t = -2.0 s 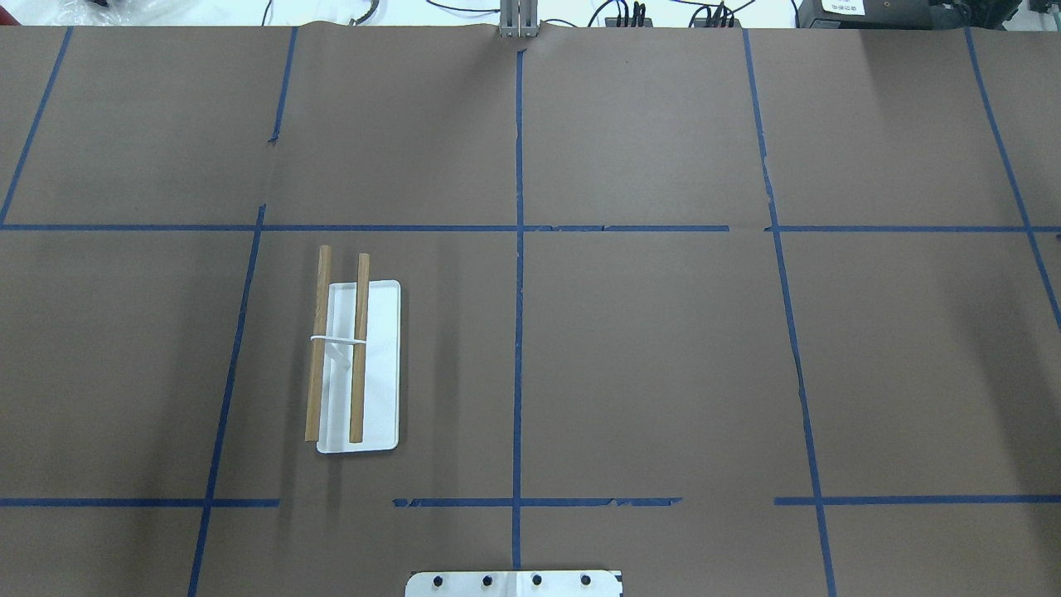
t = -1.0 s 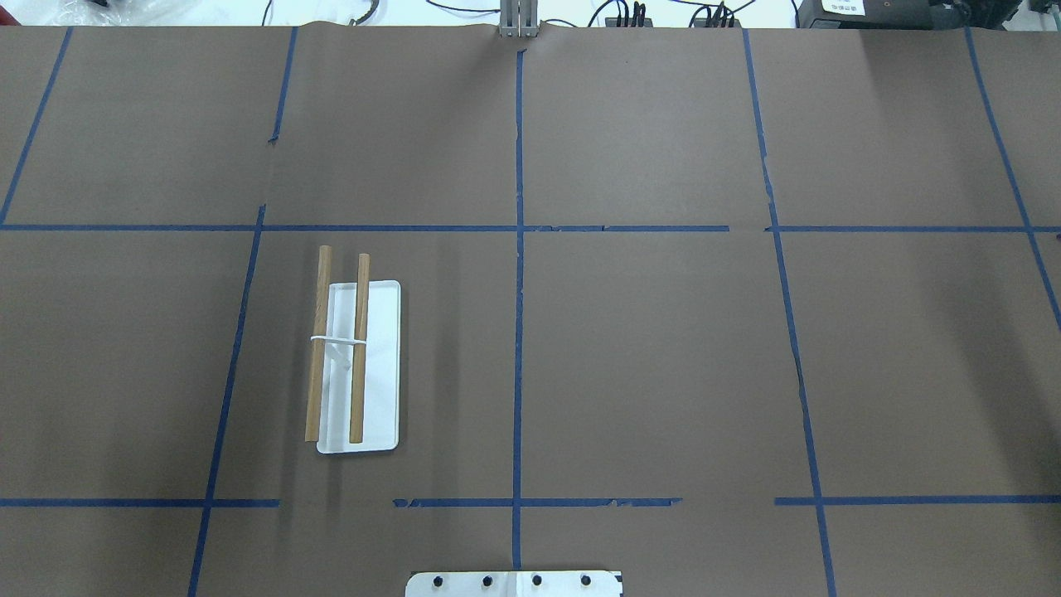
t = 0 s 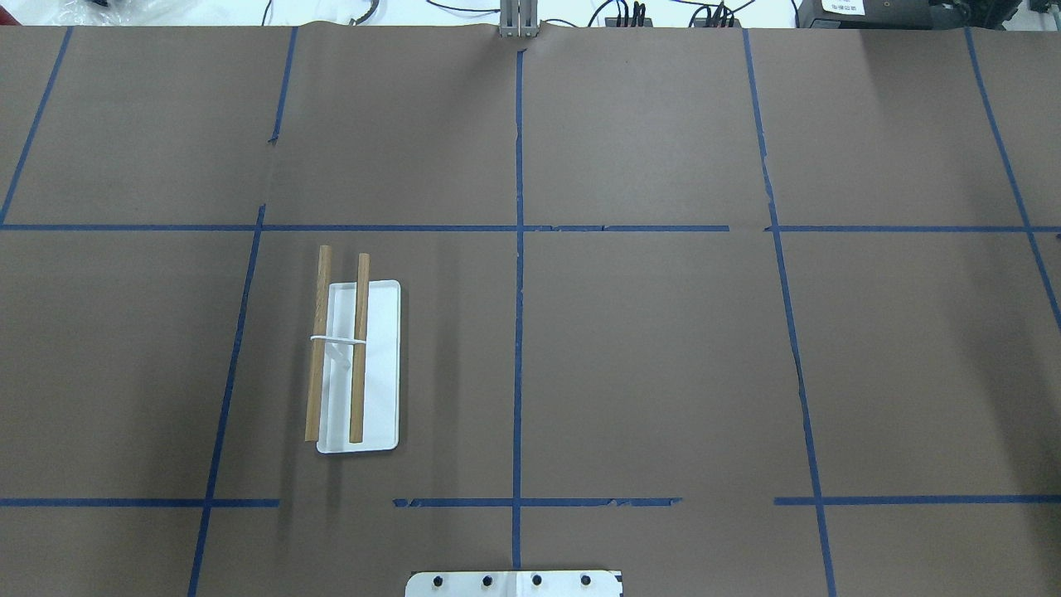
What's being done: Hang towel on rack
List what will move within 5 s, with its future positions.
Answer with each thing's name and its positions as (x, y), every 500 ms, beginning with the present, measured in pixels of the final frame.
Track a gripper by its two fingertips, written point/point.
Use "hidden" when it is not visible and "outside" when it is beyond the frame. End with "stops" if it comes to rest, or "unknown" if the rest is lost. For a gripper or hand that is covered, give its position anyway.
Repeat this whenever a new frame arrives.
purple towel: hidden hidden hidden hidden hidden hidden (1032, 351) (930, 257) (742, 236) (622, 226) (593, 232)
robot's left gripper: outside outside outside outside outside outside outside outside (21, 84)/(73, 101) (235, 124)/(282, 92) (410, 181)/(449, 137)
robot's right gripper: outside outside outside outside outside outside outside (988, 208)/(989, 207) (765, 177)/(766, 176) (610, 184)/(611, 184) (562, 183)/(564, 183)

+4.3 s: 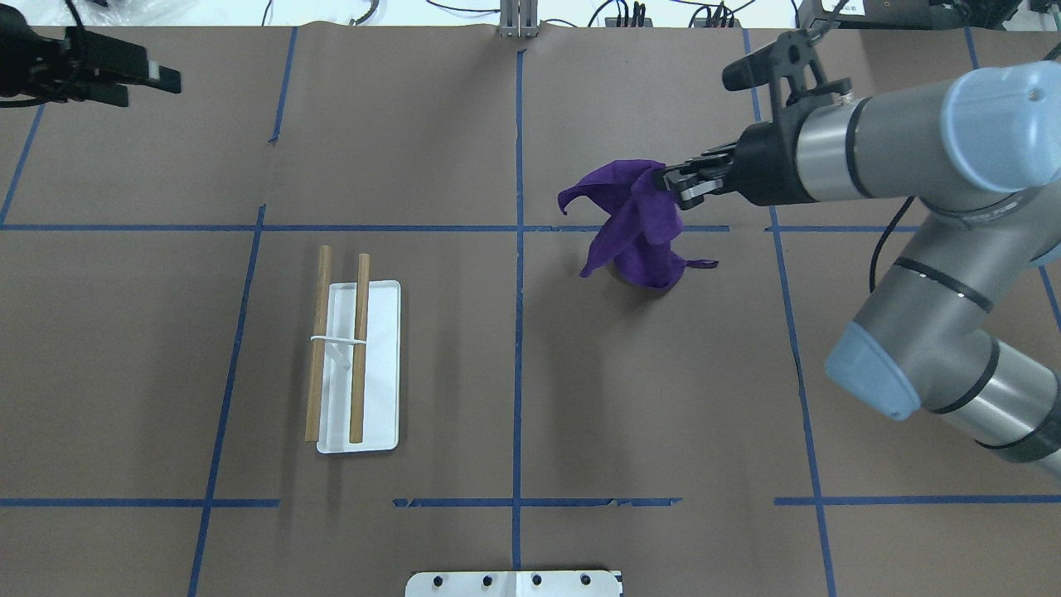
purple towel: (635, 224) (605, 230) (576, 235) (549, 241) (542, 247) (535, 253) (464, 278) (383, 306) (347, 312) (333, 308) (342, 308)
robot's left gripper: (141, 100)/(190, 86) (351, 160)/(390, 120) (461, 194)/(499, 145) (502, 208)/(541, 154) (522, 200)/(538, 178) (519, 192)/(520, 191) (483, 203)/(485, 202) (376, 253)/(377, 253) (286, 298)/(287, 298) (260, 302)/(261, 302) (241, 296)/(245, 298)
robot's right gripper: (657, 181)/(658, 180) (579, 181)/(580, 181) (553, 184)/(554, 183) (549, 184)/(550, 183) (547, 182)/(548, 181) (563, 208)/(565, 206) (614, 228)/(669, 208) (721, 206)/(787, 186) (874, 219)/(936, 186) (996, 241)/(1054, 203) outside

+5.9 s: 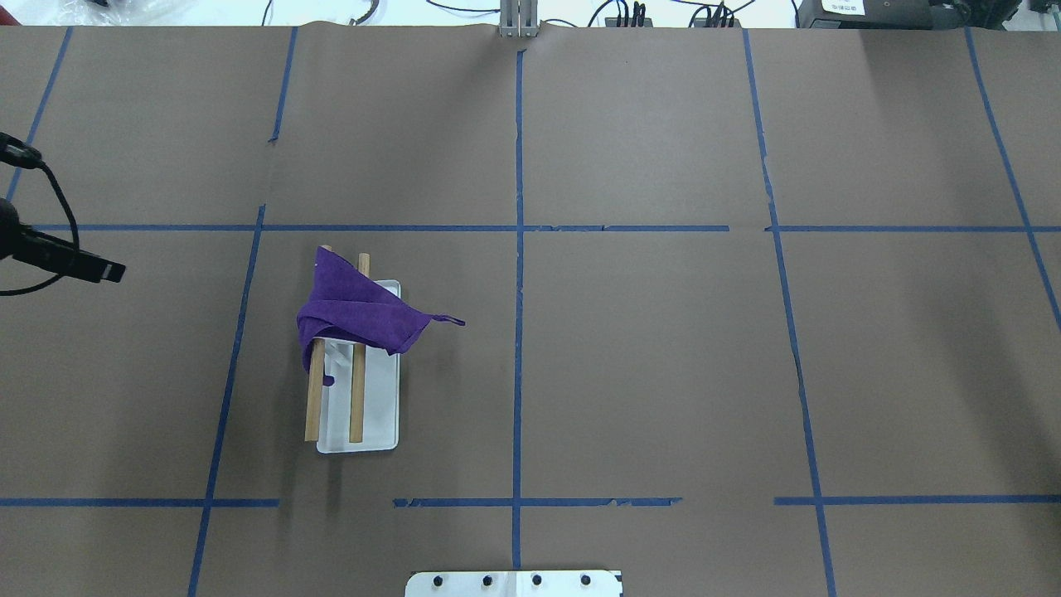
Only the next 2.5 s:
robot's left gripper: (67, 251)/(120, 274) outside outside outside outside outside

